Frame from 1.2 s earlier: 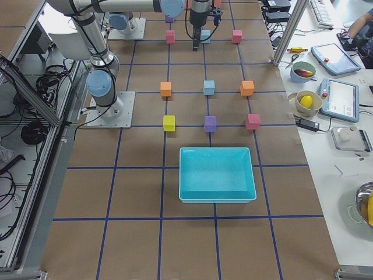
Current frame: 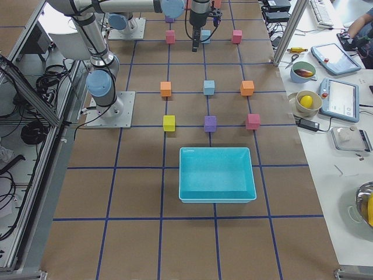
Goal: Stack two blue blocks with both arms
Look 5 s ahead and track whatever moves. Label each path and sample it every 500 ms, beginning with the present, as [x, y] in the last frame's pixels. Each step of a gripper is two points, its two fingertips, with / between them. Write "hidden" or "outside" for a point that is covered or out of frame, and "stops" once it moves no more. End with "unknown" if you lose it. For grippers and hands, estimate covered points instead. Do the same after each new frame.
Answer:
light blue block: [209, 87] [209, 87] [209, 87] [209, 87] [209, 87] [209, 87] [209, 85] [208, 76] [207, 67] [206, 60] [207, 60]
left gripper: [195, 51]/[195, 47] [205, 65]/[205, 60] [215, 79]/[215, 73] [215, 86]/[215, 80] [212, 91]/[212, 85] [212, 91]/[212, 85] [212, 89]/[212, 83] [211, 79]/[211, 74] [210, 70]/[210, 65] [209, 63]/[209, 58] [209, 64]/[209, 59]
right gripper: outside outside [210, 27]/[210, 23] [209, 30]/[209, 26] [208, 35]/[208, 30] [208, 37]/[208, 33] [208, 38]/[208, 34] [208, 35]/[208, 31] [208, 32]/[208, 27] [208, 29]/[208, 24] [210, 26]/[210, 22]

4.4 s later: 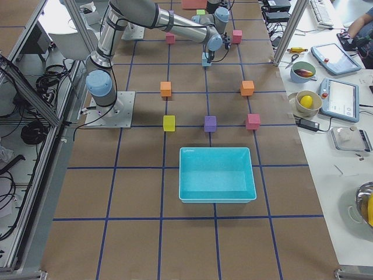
left gripper: [209, 62]/[209, 58] [209, 63]/[209, 58] [210, 64]/[210, 58] [211, 62]/[211, 56] [213, 60]/[213, 54] [208, 58]/[208, 53] [201, 57]/[201, 52] [196, 55]/[196, 50] stops
right gripper: [208, 29]/[208, 25] [209, 26]/[209, 22] [211, 27]/[211, 23] [211, 33]/[211, 28] [212, 38]/[212, 34] [211, 46]/[211, 41] [210, 53]/[210, 48] [210, 55]/[210, 49] [211, 53]/[211, 48] [213, 31]/[213, 27] [200, 28]/[200, 24]

